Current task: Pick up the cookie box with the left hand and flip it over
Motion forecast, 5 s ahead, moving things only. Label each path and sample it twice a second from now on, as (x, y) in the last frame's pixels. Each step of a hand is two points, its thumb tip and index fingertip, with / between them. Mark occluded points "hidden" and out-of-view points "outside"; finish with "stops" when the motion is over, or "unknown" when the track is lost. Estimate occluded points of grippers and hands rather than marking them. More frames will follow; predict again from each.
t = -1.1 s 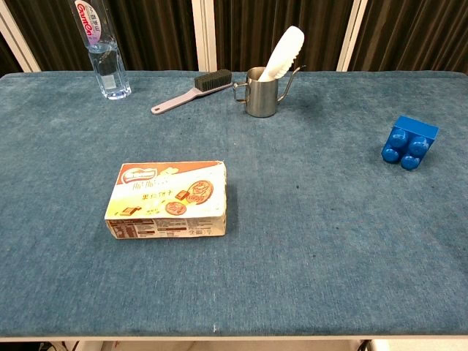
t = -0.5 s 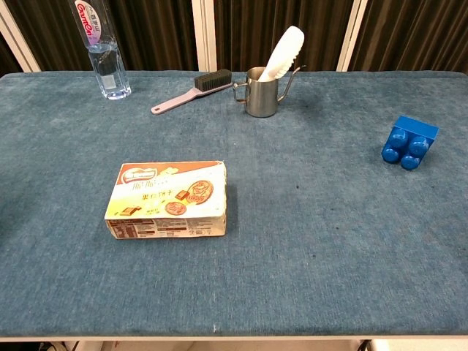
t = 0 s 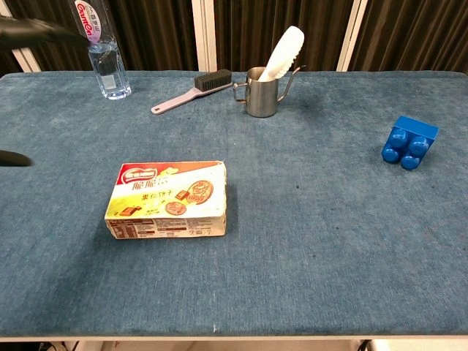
yellow and red cookie box: (168, 199) (168, 199) (170, 197) (170, 197) (165, 192) (194, 148) (226, 114) (204, 126) (191, 132) (175, 128) (174, 129)
white and black robot hand: (32, 162)/(88, 42) (129, 218)/(182, 135) (184, 222)/(219, 147) (197, 230)/(228, 156) (191, 222)/(222, 158) (219, 172)/(234, 99) (244, 121)/(234, 46) (212, 133)/(212, 67) (197, 138)/(200, 73) (175, 140)/(184, 63) (163, 141)/(180, 60)

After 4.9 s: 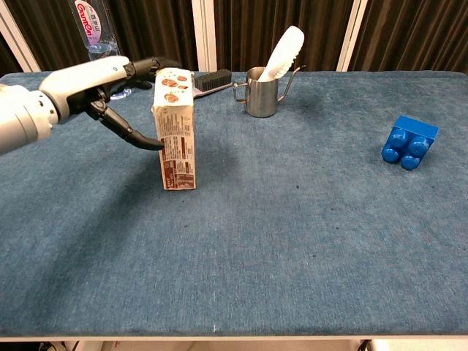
yellow and red cookie box: (175, 129) (172, 129) (173, 129) (178, 127) (192, 119) (207, 111) (211, 126) (201, 146) (197, 151) stops
white and black robot hand: (163, 146)/(180, 66) (168, 131)/(187, 50) (177, 132)/(197, 55) (180, 134)/(201, 63) (187, 127)/(204, 65) (198, 120)/(209, 61) (196, 138)/(202, 78) (179, 164)/(186, 100) (142, 159)/(153, 88) (102, 138)/(115, 60) outside

